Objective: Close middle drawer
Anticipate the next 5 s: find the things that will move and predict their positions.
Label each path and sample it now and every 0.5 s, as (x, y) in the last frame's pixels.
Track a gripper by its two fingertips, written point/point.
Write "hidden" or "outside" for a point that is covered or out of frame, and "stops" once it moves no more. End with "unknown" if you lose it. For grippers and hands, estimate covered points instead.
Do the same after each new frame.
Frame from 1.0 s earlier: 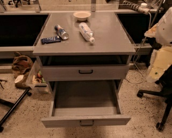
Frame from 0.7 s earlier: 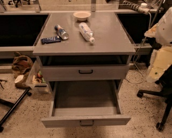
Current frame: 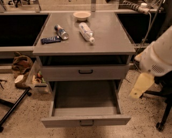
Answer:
gray drawer with black handle: (86, 103) (86, 103) (86, 103) (86, 103) (86, 103) (86, 103) (86, 103) (86, 103) (86, 103) (85, 98) (85, 93)
robot gripper: (131, 99)/(135, 58) (122, 117)/(130, 80) (120, 128)/(127, 94) (115, 132)/(120, 103) (109, 136)/(113, 112) (105, 137)/(109, 119) (105, 137)/(108, 120) (103, 137)/(107, 123) (99, 137)/(103, 123) (94, 136)/(97, 117) (88, 134)/(92, 110)

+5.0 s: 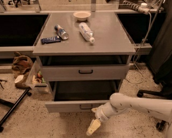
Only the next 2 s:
gray drawer with black handle: (85, 93) (85, 93) (85, 88) (85, 84) (85, 84)
robot gripper: (88, 134)/(92, 110) (90, 130)/(94, 106) (88, 120)/(93, 98) (86, 114)/(91, 93) (86, 112)/(91, 92)

